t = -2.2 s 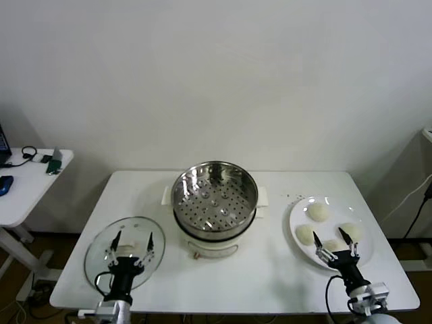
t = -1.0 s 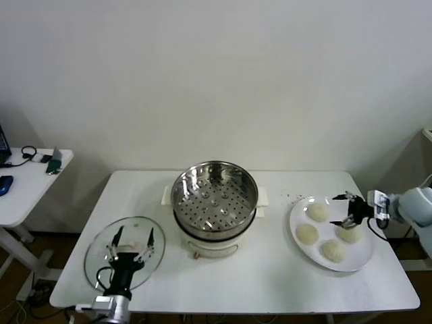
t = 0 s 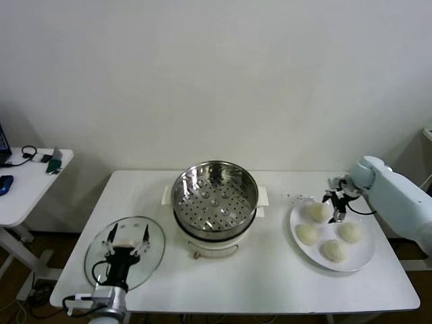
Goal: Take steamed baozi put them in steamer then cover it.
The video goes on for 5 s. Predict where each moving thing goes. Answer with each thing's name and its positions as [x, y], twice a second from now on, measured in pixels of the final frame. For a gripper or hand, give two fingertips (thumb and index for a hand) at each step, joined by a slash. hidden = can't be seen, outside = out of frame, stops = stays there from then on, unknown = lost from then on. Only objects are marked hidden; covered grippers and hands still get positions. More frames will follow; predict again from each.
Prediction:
white baozi: [318, 212] [318, 212] [318, 211] [318, 205] [295, 175] [256, 166] [222, 168] [217, 184] stops
robot's left gripper: [118, 223]/[148, 224] [119, 224]/[148, 225] [118, 226]/[148, 227] [118, 227]/[148, 229] [117, 229]/[147, 231] [115, 229]/[145, 232] [118, 228]/[148, 231] [117, 228]/[148, 231] [115, 230]/[146, 233] stops
robot's right gripper: [323, 204]/[329, 224] [320, 204]/[326, 224] [321, 206]/[326, 223] [315, 191]/[322, 208] [280, 154]/[292, 170] [229, 150]/[246, 163] [214, 172]/[233, 179] [211, 184]/[231, 187] [211, 179]/[234, 183] [235, 156]/[256, 170] [291, 175]/[301, 197]

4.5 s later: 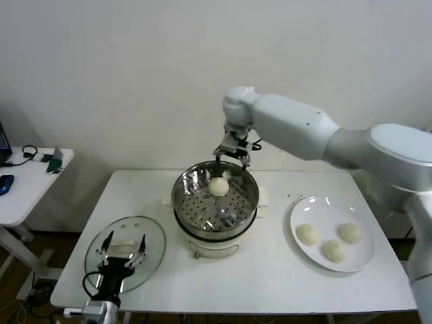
white baozi: [307, 234] [307, 234] [307, 234] [307, 234] [307, 234] [306, 230] [301, 209] [284, 179] [239, 166] [208, 183] [198, 200]
robot's left gripper: [114, 230]/[145, 233] [114, 230]/[145, 233] [113, 233]/[144, 237] [113, 235]/[144, 238] [113, 234]/[144, 237] [113, 234]/[144, 237] [114, 233]/[145, 237] [119, 232]/[151, 236] [121, 233]/[153, 238] [118, 230]/[150, 234] [116, 232]/[148, 237]
robot's right gripper: [235, 156]/[256, 170] [291, 175]/[301, 197] [311, 213]/[318, 236] [312, 224]/[318, 246] [309, 226]/[315, 247] [309, 227]/[314, 246] [307, 207]/[310, 225] [277, 161]/[280, 179] [227, 160]/[231, 179] [204, 183]/[208, 201] [202, 195]/[207, 214]

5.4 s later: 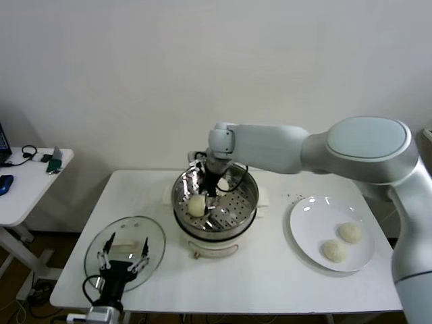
white baozi: [334, 250] [334, 250] [334, 250] [334, 250] [334, 250] [334, 250] [334, 250] [328, 237] [304, 212] [263, 190] [233, 201]
robot's left gripper: [116, 231]/[148, 236] [113, 232]/[145, 236] [106, 239]/[138, 242] [105, 240]/[138, 243] [105, 244]/[138, 246] [106, 245]/[138, 248] [106, 246]/[138, 249] [106, 246]/[138, 249] [108, 246]/[140, 249] [111, 244]/[143, 248] [108, 242]/[140, 246]
robot's right gripper: [206, 192]/[212, 213] [247, 178]/[256, 200] [303, 200]/[313, 223] [329, 228]/[339, 252] [336, 240]/[347, 264] [335, 242]/[345, 264] [334, 243]/[343, 263] [328, 232]/[338, 251] [298, 188]/[315, 205] [249, 180]/[271, 191] [220, 202]/[243, 204]

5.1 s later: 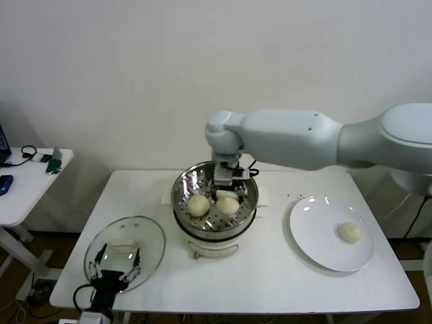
white baozi: [227, 205] [221, 218] stops
white baozi: [350, 232] [350, 232] [350, 232] [350, 232] [350, 232] [350, 232] [349, 232] [349, 232] [346, 223] [324, 197] [278, 172]
blue computer mouse: [3, 186] [3, 186] [3, 186] [3, 186] [3, 186] [3, 184] [5, 182] [8, 180] stops
robot's left gripper: [108, 242]/[140, 246] [108, 245]/[140, 249] [109, 245]/[140, 249] [109, 245]/[141, 249] [109, 244]/[141, 248] [110, 244]/[141, 247] [110, 246]/[142, 249] [110, 245]/[141, 248] [111, 244]/[142, 247] [118, 241]/[149, 245] [131, 231]/[162, 236]
robot's right gripper: [217, 207]/[241, 208] [211, 222]/[236, 219] [211, 211]/[238, 209] [253, 176]/[275, 191] [312, 191]/[324, 214] [343, 217]/[352, 240] [354, 222]/[362, 244] [350, 224]/[357, 246] [351, 222]/[357, 241] [324, 184]/[328, 203] [274, 161]/[277, 180]

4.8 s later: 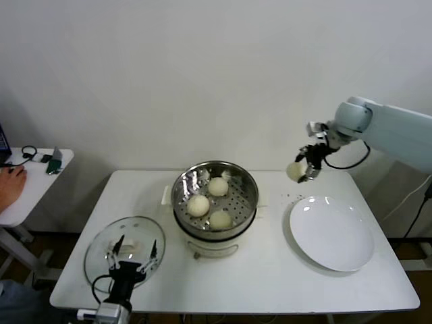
white baozi: [296, 171] [250, 173] [236, 193] [235, 202] stops
human hand: [0, 173]/[8, 167] [0, 173]/[8, 167] [0, 173]/[8, 167] [0, 173]/[8, 167] [0, 173]/[8, 167] [0, 173]/[8, 167] [0, 173]/[8, 167] [0, 172]/[6, 164] [0, 170]/[4, 159] outside outside
robot's left gripper: [126, 234]/[157, 238] [134, 231]/[165, 237] [135, 232]/[166, 238] [138, 233]/[168, 239] [135, 232]/[165, 238] [126, 228]/[156, 234] [121, 221]/[153, 227] [116, 219]/[148, 227] [115, 225]/[135, 242] [118, 230]/[126, 248] [118, 228]/[123, 246]
robot's right gripper: [293, 164]/[297, 183] [252, 168]/[255, 188] [238, 186]/[243, 204] [238, 190]/[244, 211] [242, 181]/[247, 203] [251, 163]/[249, 186] [278, 158]/[265, 178] [301, 166]/[282, 181] [329, 196]/[307, 204] [337, 222]/[314, 226] [340, 229]/[316, 233]

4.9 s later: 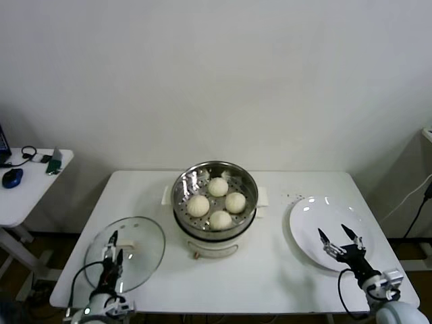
glass lid with white handle: [125, 254] [125, 254] [125, 254] [123, 252] [106, 245] [93, 223] [125, 202] [169, 188] [203, 188] [214, 194] [215, 196]
robot's left gripper: [118, 230]/[124, 248] [118, 223]/[124, 240] [119, 223]/[123, 235] [122, 228]/[123, 230] [108, 220]/[109, 221] [87, 196]/[88, 198] [116, 171]/[117, 173] [164, 161]/[164, 163] [199, 160]/[200, 162] [212, 167]/[212, 169] [213, 168]/[213, 170]
robot's right gripper: [340, 228]/[316, 232] [340, 233]/[316, 237] [337, 237]/[313, 241] [337, 239]/[314, 244] [340, 236]/[317, 241] [336, 226]/[313, 232] [328, 219]/[306, 226] [333, 219]/[310, 225] [337, 219]/[314, 226] stops

